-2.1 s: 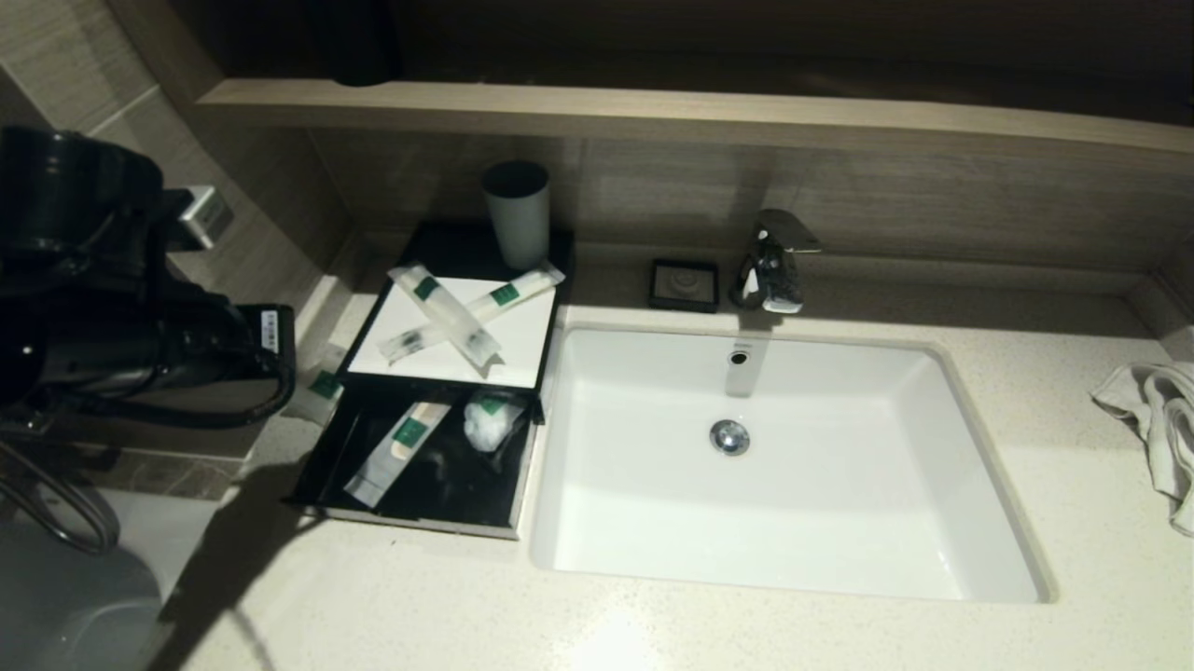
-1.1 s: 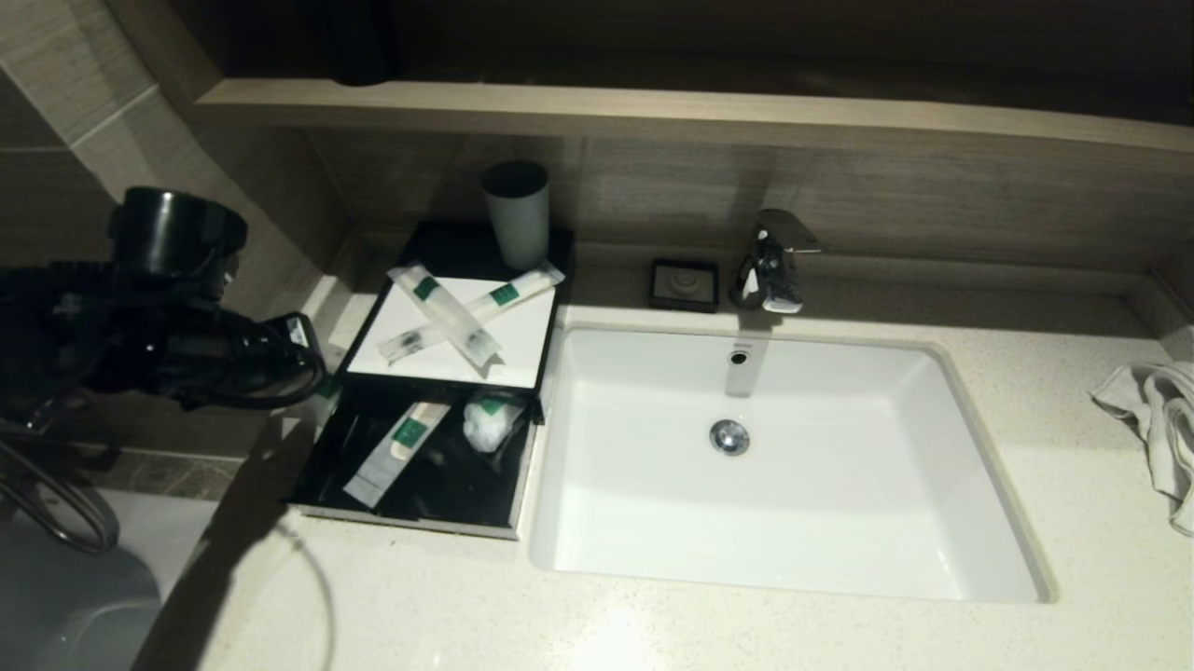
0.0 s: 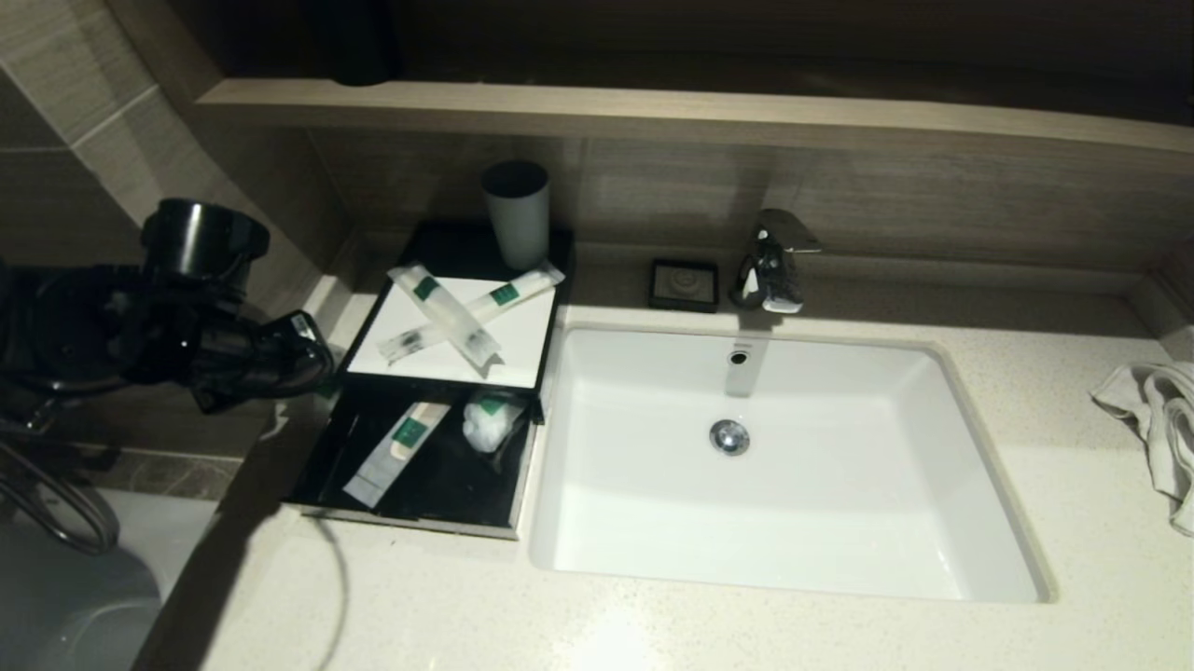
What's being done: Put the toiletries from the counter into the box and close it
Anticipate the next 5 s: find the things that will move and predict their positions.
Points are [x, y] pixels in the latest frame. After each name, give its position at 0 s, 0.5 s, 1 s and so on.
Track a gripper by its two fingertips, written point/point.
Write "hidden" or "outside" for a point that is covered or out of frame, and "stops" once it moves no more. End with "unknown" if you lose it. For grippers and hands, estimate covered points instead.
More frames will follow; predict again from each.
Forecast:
robot's left gripper: [290, 370]/[296, 367] [267, 380]/[324, 350] [257, 392]/[332, 352] [247, 395]/[323, 345] [214, 387]/[297, 324] [237, 401]/[318, 332] [246, 428]/[330, 355] [237, 419]/[317, 341] [254, 422]/[328, 347] [259, 420]/[331, 348] [265, 420]/[335, 349]

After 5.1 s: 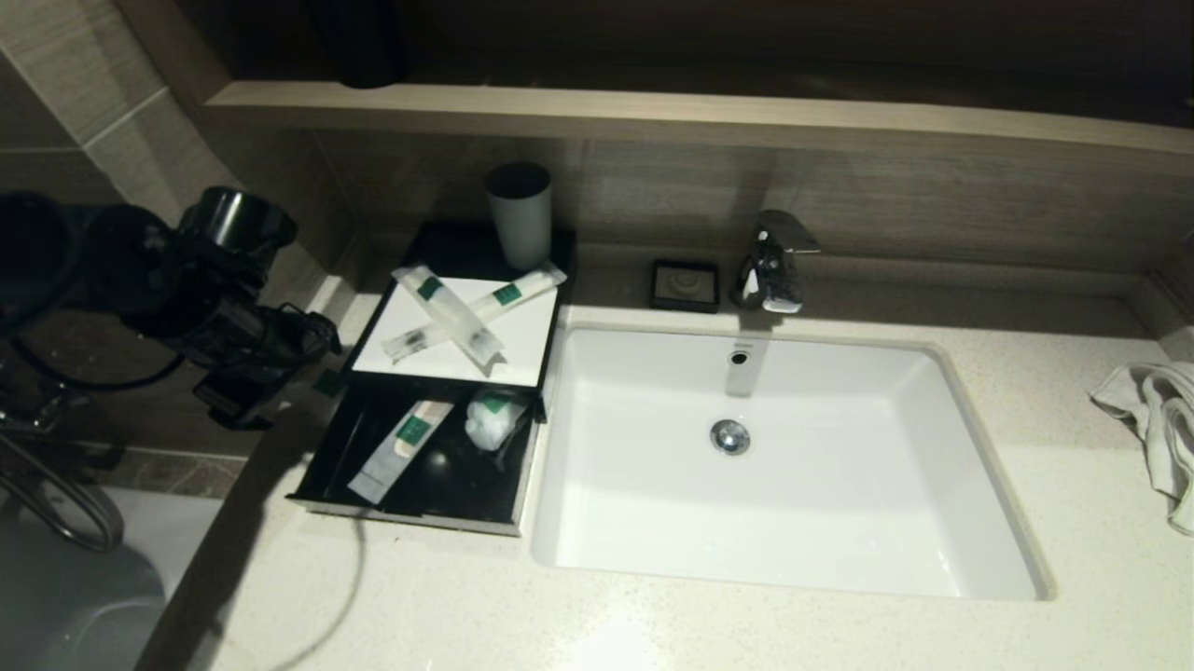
robot's left gripper: [265, 420]/[336, 350] [268, 423]/[339, 353] [253, 437]/[333, 362] [213, 468]/[305, 383] [207, 475]/[301, 390] [194, 457]/[295, 375] [202, 453]/[305, 374] [224, 423]/[318, 342] [229, 435]/[325, 356] [250, 447]/[355, 378] [253, 445]/[364, 393]

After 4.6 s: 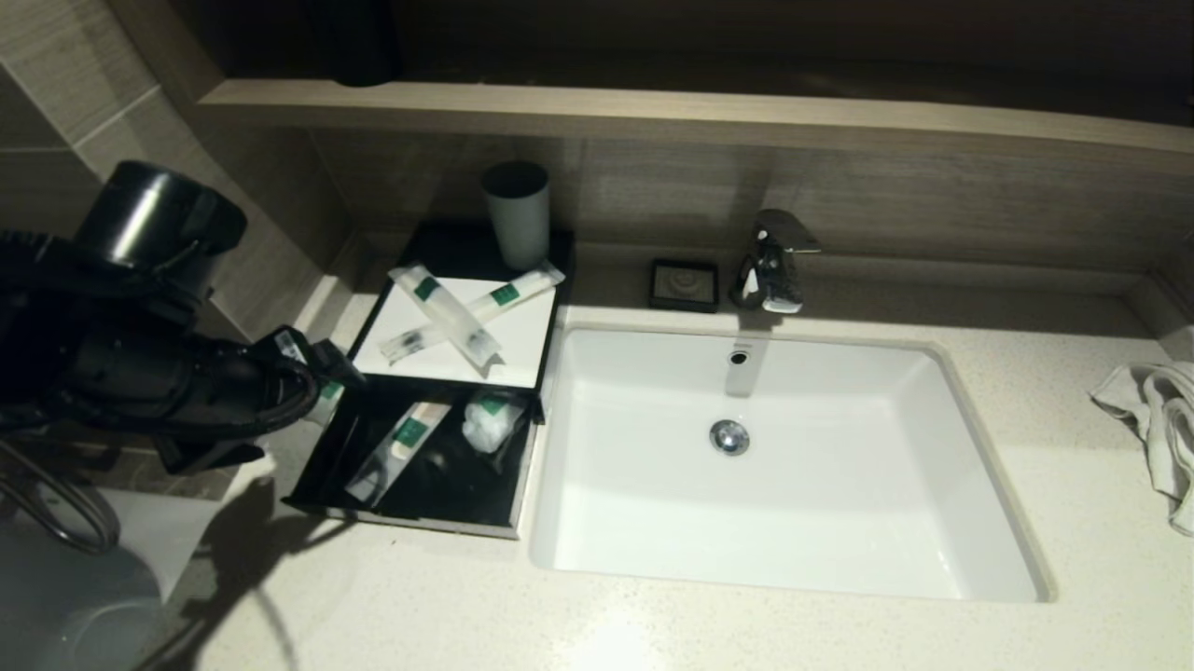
robot's left gripper: [252, 447]/[357, 381] [251, 442]/[364, 393] [239, 437]/[353, 411] [262, 420]/[290, 414] [275, 400]/[277, 399] [280, 393]/[283, 393] [281, 389]/[283, 389] [287, 384]/[290, 384] [289, 391]/[291, 391] [296, 385]/[298, 386] [301, 385]/[303, 385]

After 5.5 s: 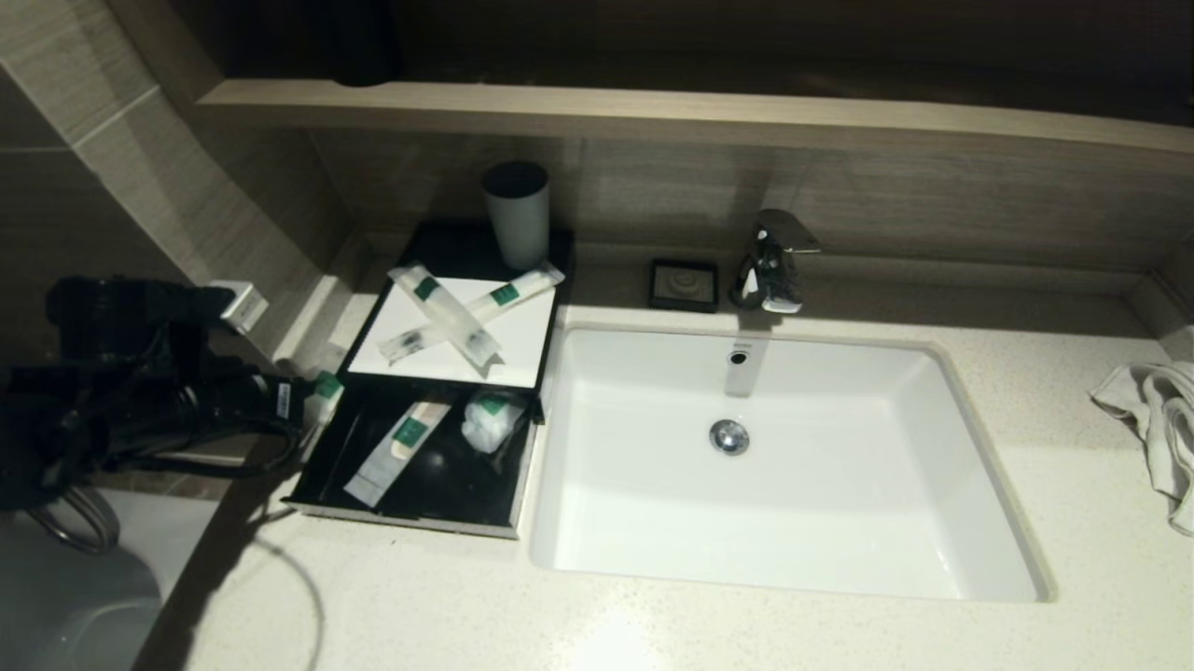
small clear toiletry packet with green label: [315, 386] [315, 386] [315, 386] [316, 386] [316, 386] [317, 386] [318, 386] [319, 386] [313, 362] [298, 329] [292, 329]
robot's left gripper: [303, 387]/[305, 387] [305, 388]/[307, 388] [308, 383]/[310, 384] [309, 382]/[311, 382] [310, 381]/[312, 381] [294, 378]/[329, 383] [283, 393]/[348, 403] [315, 396]/[318, 397] [307, 373]/[309, 374] [287, 342]/[289, 342] [266, 342]/[268, 342]

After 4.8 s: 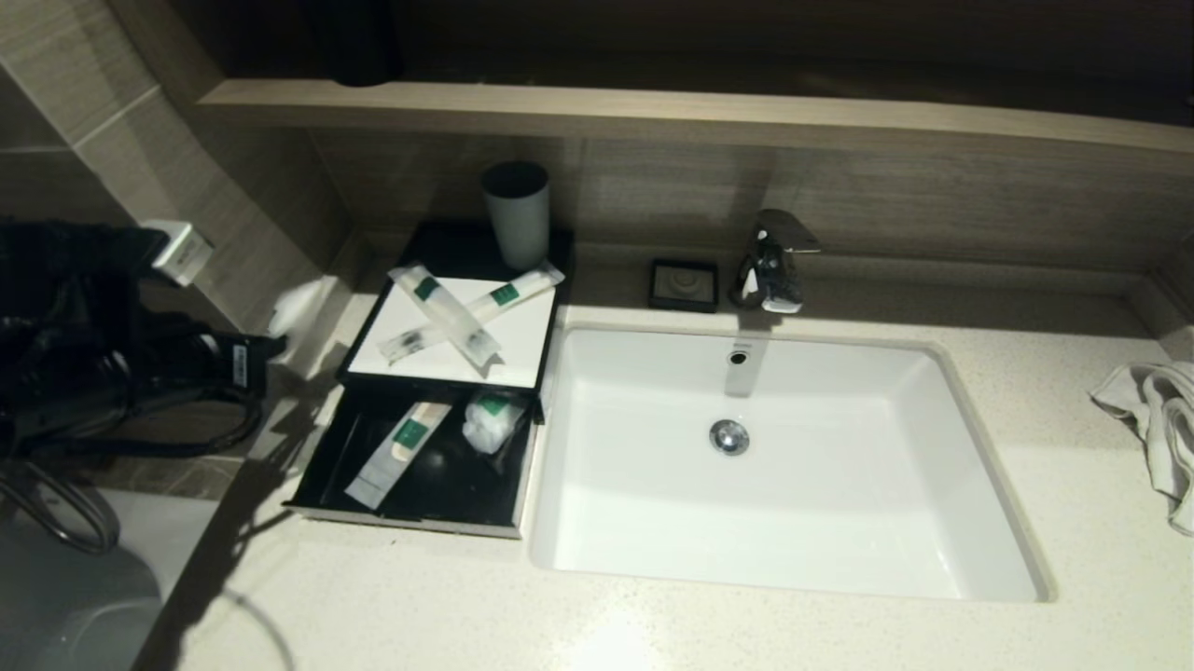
small clear toiletry packet with green label: [285, 324] [303, 339] [349, 390] [391, 419] [412, 440] [422, 445] [433, 443] stops
robot's left gripper: [272, 343]/[275, 343] [289, 363]/[292, 364] [333, 411]/[335, 411] [372, 438]/[375, 438] [396, 468]/[399, 468] [409, 476]/[411, 476] [426, 471]/[428, 471] [431, 463]/[433, 463] [406, 463]/[458, 464] [374, 437]/[460, 436] [375, 399]/[445, 398]

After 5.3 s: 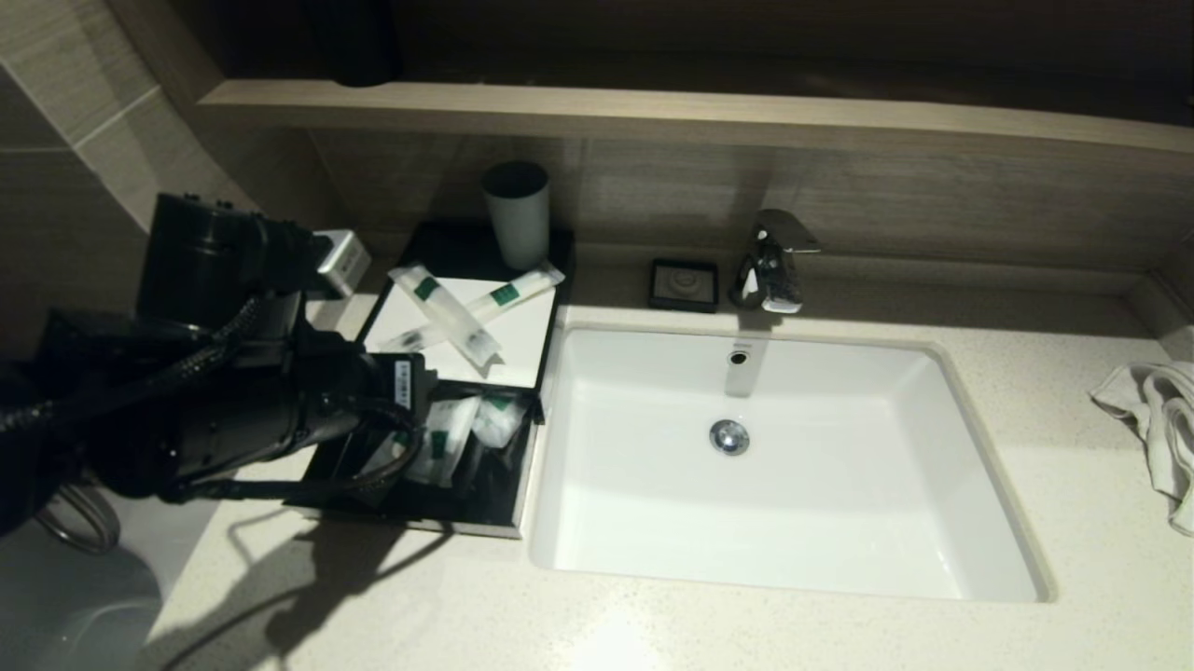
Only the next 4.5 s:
robot's left gripper: [394, 374]/[426, 375] [418, 344]/[421, 345] [440, 307]/[442, 307] [443, 296]/[446, 296] [462, 289]/[465, 289] [467, 300]/[491, 292] [438, 324]/[509, 301] [425, 340]/[512, 312] [423, 353]/[516, 323] [430, 351]/[501, 329]

